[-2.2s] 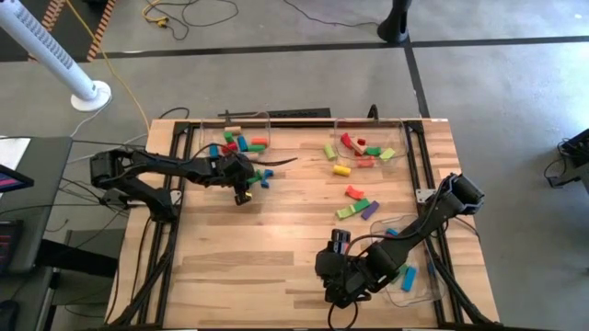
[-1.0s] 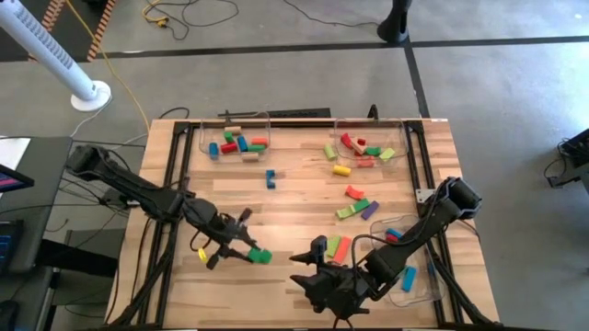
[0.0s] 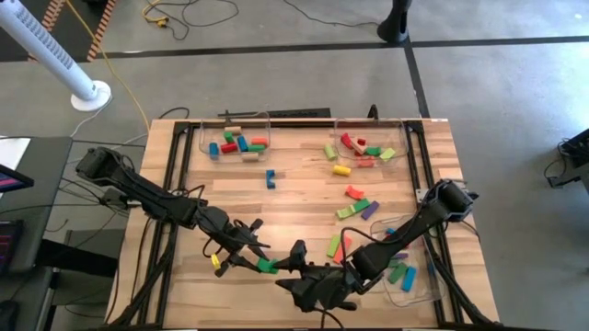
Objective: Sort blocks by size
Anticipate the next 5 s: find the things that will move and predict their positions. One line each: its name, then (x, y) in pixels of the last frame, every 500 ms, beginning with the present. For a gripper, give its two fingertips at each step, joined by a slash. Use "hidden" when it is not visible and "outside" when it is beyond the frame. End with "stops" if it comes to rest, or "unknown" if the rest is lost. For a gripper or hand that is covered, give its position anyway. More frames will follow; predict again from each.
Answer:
green arch block: (268, 266) (265, 266) (268, 265) (268, 266) (267, 267) (267, 268) (278, 270) (290, 266) (306, 240) (313, 209) hidden
robot's left gripper: (267, 264)/(261, 271) (266, 264)/(261, 271) (267, 263)/(262, 271) (266, 264)/(261, 271) (266, 264)/(261, 272) (266, 264)/(260, 272) (269, 261)/(260, 273) (268, 243)/(263, 258) (264, 237)/(261, 252) stops
robot's right gripper: (277, 282)/(272, 265) (272, 280)/(266, 263) (274, 285)/(269, 269) (272, 279)/(266, 258) (272, 279)/(265, 260) (271, 275)/(267, 264) (276, 280)/(273, 269) (293, 272)/(291, 262) (310, 246)/(309, 237) (313, 211)/(313, 201) (317, 187)/(318, 177)

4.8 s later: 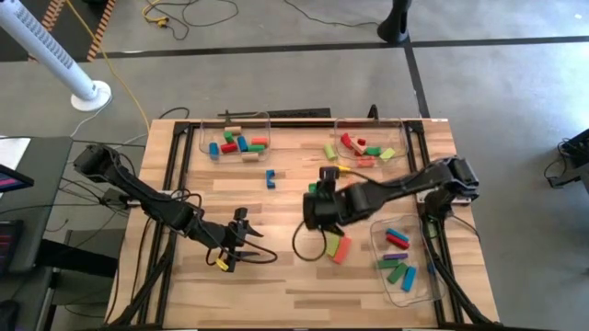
green arch block: (315, 191) hidden (348, 154) hidden hidden hidden hidden hidden hidden (372, 154) (372, 154)
robot's left gripper: (263, 238)/(260, 253) (263, 238)/(259, 253) (267, 228)/(264, 242) (268, 222)/(265, 237) stops
robot's right gripper: (315, 196)/(316, 185) (328, 176)/(330, 166) (349, 154)/(354, 145) (358, 142)/(365, 136) (363, 143)/(371, 138) (364, 146)/(373, 140) (362, 148)/(373, 140) (361, 147)/(372, 139) (348, 167)/(357, 157) (339, 226)/(341, 210) (327, 245)/(328, 228)

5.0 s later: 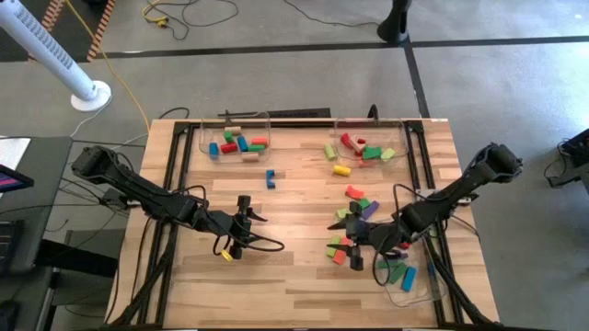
robot's left gripper: (267, 222)/(264, 237) (267, 222)/(264, 237) (268, 221)/(265, 236) (269, 217)/(267, 232) (272, 214)/(269, 229) (280, 225)/(275, 239) (288, 226)/(283, 239) (288, 225)/(283, 238) (283, 226)/(279, 239) stops
robot's right gripper: (327, 245)/(328, 228) (320, 242)/(320, 223) (322, 250)/(322, 231) (321, 269)/(319, 250) (320, 272)/(319, 252) (310, 278)/(308, 258) (317, 265)/(316, 246) (335, 250)/(333, 234) (342, 252)/(339, 236) (350, 257)/(345, 242) (334, 261)/(330, 245)

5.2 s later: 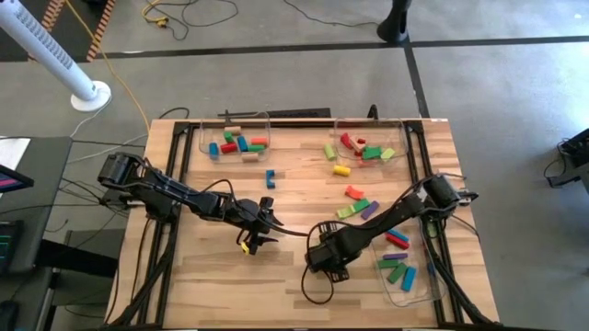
long orange rectangular block: hidden hidden hidden hidden hidden hidden (308, 262) (299, 264) (289, 266) (280, 263) (279, 261)
robot's left gripper: (283, 227)/(278, 241) (282, 227)/(277, 241) (282, 227)/(277, 241) (282, 227)/(277, 241) (282, 227)/(277, 241) (282, 227)/(277, 241) (282, 227)/(277, 241) (283, 233)/(277, 246) (277, 256)/(269, 265) (275, 259)/(271, 266) (273, 263)/(270, 267)
robot's right gripper: (329, 260)/(326, 245) (320, 259)/(318, 244) (316, 272)/(316, 256) (321, 267)/(319, 251) (325, 265)/(322, 250) (320, 266)/(317, 253) (320, 264)/(318, 254) (308, 269)/(307, 258) (301, 270)/(299, 258) (289, 267)/(287, 256) (288, 266)/(286, 254)

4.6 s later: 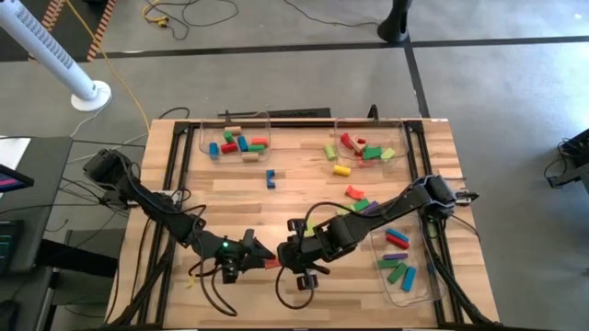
long orange rectangular block: (278, 262) (279, 261) (280, 250) (280, 235) (281, 221) (282, 219) (283, 220) (296, 222) (312, 223) (331, 240) (354, 268)
robot's left gripper: (275, 259)/(270, 266) (272, 264)/(270, 267) (271, 266)/(270, 268) (274, 254)/(274, 256) (272, 217)/(271, 221) (276, 215)/(275, 219) (276, 217)/(275, 221) (277, 216)/(276, 220) (279, 214)/(276, 223) (276, 226)/(269, 240) (271, 238)/(263, 251)
robot's right gripper: (288, 266)/(286, 254) (288, 266)/(286, 254) (287, 267)/(285, 254) (303, 257)/(301, 241) (314, 244)/(315, 228) (300, 232)/(303, 217) (292, 225)/(295, 209) (291, 219)/(292, 212) (301, 218)/(302, 213) (338, 245)/(339, 239) (370, 280)/(371, 274)

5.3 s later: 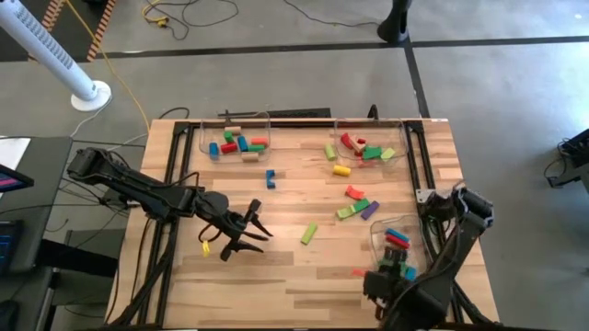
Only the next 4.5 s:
long orange rectangular block: (368, 274) (370, 244) (384, 240) (385, 243) (383, 246) stops
robot's right gripper: (375, 275)/(377, 269) (371, 247)/(372, 240) (387, 246)/(388, 241) (395, 254)/(396, 249) (396, 256)/(398, 248) (391, 260)/(394, 249) (374, 263)/(373, 248) (335, 241)/(336, 225) (323, 220)/(326, 207) (336, 190)/(342, 179)

